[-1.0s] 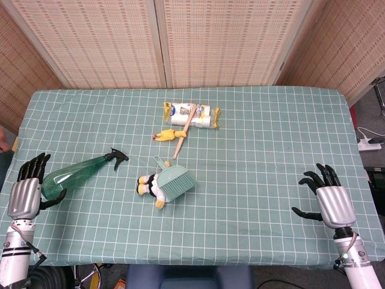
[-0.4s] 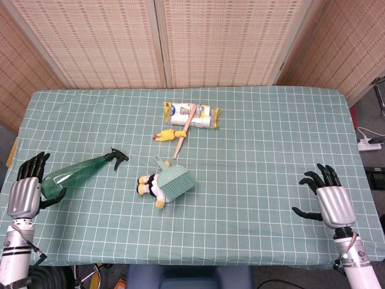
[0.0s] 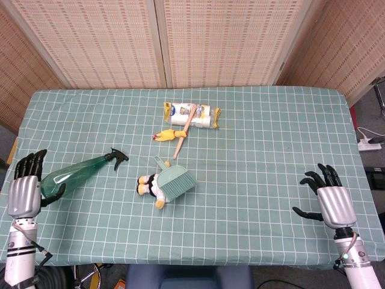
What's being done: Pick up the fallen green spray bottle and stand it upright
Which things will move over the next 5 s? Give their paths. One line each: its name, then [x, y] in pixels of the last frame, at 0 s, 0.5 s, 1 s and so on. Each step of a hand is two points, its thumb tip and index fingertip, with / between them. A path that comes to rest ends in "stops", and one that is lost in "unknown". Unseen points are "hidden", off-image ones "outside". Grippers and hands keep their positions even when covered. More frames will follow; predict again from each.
green spray bottle: [77, 175] [77, 175] [77, 175] [77, 175] [77, 175] [77, 175] [77, 175] [81, 175] [89, 157] [111, 125] [115, 116]
left robot hand: [65, 184]/[46, 150] [95, 173]/[88, 140] [105, 170]/[102, 149] [107, 166]/[101, 145] [109, 165]/[104, 143] [104, 162]/[98, 140] [100, 164]/[95, 146] [104, 161]/[98, 147] [111, 148]/[103, 129] [120, 118]/[111, 107] [117, 102]/[106, 92]

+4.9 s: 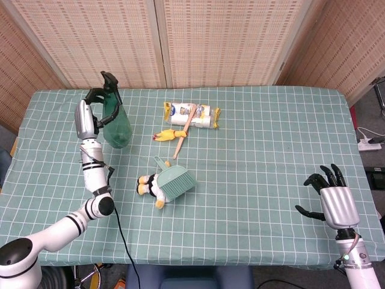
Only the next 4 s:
green spray bottle: [115, 117] [113, 114] [119, 115] [118, 125] [123, 130] [126, 138] [132, 138] stops
left robot hand: [119, 103]/[107, 93] [110, 100]/[100, 91] [112, 104]/[100, 93] [111, 113]/[99, 101] [114, 118]/[104, 103] [111, 129]/[116, 103] [129, 133]/[122, 102] [117, 135]/[102, 102] [93, 131]/[88, 107]
right robot hand: [295, 206]/[304, 184] [298, 206]/[307, 185] [300, 206]/[310, 184] [303, 207]/[312, 185] [303, 207]/[313, 185] [304, 206]/[313, 184] [301, 206]/[310, 184] [297, 206]/[305, 184] [290, 206]/[298, 187]

